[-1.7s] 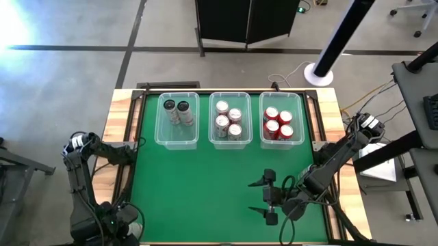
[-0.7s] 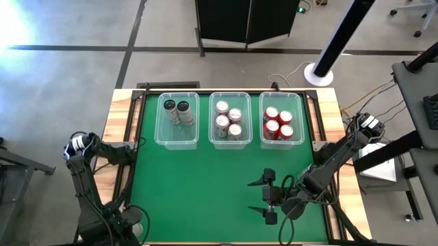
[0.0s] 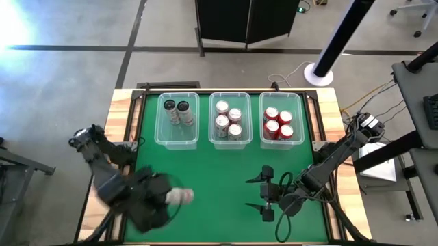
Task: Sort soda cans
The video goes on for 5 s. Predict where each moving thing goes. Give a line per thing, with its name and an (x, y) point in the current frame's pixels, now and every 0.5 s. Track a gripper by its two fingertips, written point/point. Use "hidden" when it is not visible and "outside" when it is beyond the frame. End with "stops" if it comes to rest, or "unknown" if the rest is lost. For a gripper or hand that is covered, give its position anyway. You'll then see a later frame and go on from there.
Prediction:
slim silver can with black top: (177, 196) (187, 151) (179, 128) (172, 125) hidden hidden hidden hidden hidden (174, 127) (174, 127)
left gripper: (174, 189)/(172, 204) (185, 143)/(181, 158) (178, 121)/(173, 135) (175, 118)/(168, 131) (179, 119)/(170, 131) (180, 120)/(171, 131) (181, 120)/(172, 131) (181, 120)/(172, 131) (183, 119)/(171, 132) (188, 112)/(171, 129) (196, 114)/(186, 133)

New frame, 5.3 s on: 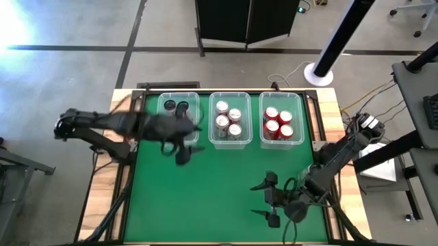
slim silver can with black top: (310, 174) (310, 174) (310, 174) (310, 174) (305, 178) (292, 189) hidden hidden hidden hidden hidden
left gripper: (203, 129)/(205, 148) (204, 164)/(204, 184) (206, 176)/(204, 196) stops
right gripper: (250, 189)/(250, 210) (270, 186)/(268, 207) (295, 174)/(293, 195) (307, 164)/(307, 184) (305, 170)/(305, 185) (294, 181)/(294, 196) (257, 181)/(258, 196) (231, 174)/(233, 189) (225, 174)/(227, 189) stops

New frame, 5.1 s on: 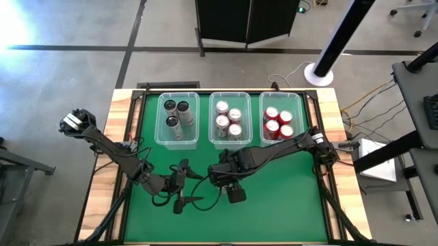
slim silver can with black top: hidden hidden (225, 186) (225, 186) (225, 186) (225, 186) (225, 186) (214, 173) hidden hidden hidden
left gripper: (206, 178)/(205, 197) (208, 177)/(207, 197) (214, 178)/(214, 201) (222, 180)/(224, 203) (224, 176)/(226, 197) (226, 175)/(227, 193) (225, 177)/(226, 193) (214, 165)/(214, 180) (201, 147)/(200, 161) (190, 130)/(188, 144) (183, 117)/(180, 131)
right gripper: (224, 177)/(226, 192) (225, 172)/(227, 195) (235, 175)/(237, 198) (254, 185)/(255, 208) (263, 194)/(263, 216) (264, 195)/(264, 217) (263, 196)/(263, 218) (262, 199)/(263, 222) (261, 201)/(262, 224) (258, 202)/(260, 224) (257, 202)/(258, 225)

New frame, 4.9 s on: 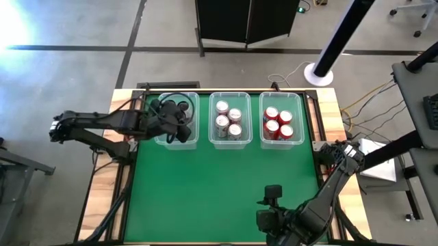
left gripper: (182, 117)/(179, 131) (185, 118)/(182, 131) (187, 119)/(183, 133) (187, 120)/(183, 133) (189, 119)/(183, 133) (189, 119)/(180, 137) (178, 129)/(169, 146) (172, 136)/(161, 151) (166, 136)/(155, 152) (163, 133)/(153, 148) (163, 132)/(153, 147)
right gripper: (257, 202)/(258, 225) (256, 202)/(258, 225) (256, 202)/(258, 225) (256, 203)/(258, 225) (256, 203)/(258, 226) (253, 202)/(255, 225) (243, 192)/(245, 214) (239, 166)/(240, 187) (244, 157)/(245, 177) (244, 159)/(245, 178) (244, 161)/(245, 180)

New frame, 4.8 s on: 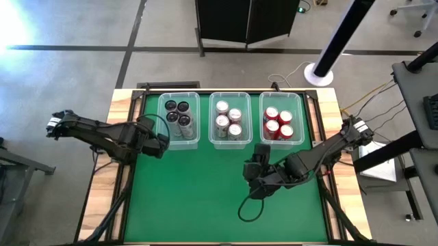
left gripper: (163, 133)/(153, 148) (162, 132)/(153, 147) (162, 132)/(153, 147) (169, 132)/(163, 143) (175, 132)/(173, 140) (174, 133)/(174, 137) (160, 135)/(160, 137) (158, 138)/(158, 139) (165, 142)/(165, 143) (170, 145)/(170, 146) (173, 143)/(173, 144)
right gripper: (244, 161)/(245, 180) (244, 161)/(245, 180) (244, 161)/(245, 180) (253, 150)/(254, 167) (262, 138)/(262, 153) (273, 128)/(273, 140) (287, 120)/(286, 129) (293, 120)/(292, 124) (287, 130)/(287, 131) (279, 138)/(279, 139) (276, 141)/(276, 143)

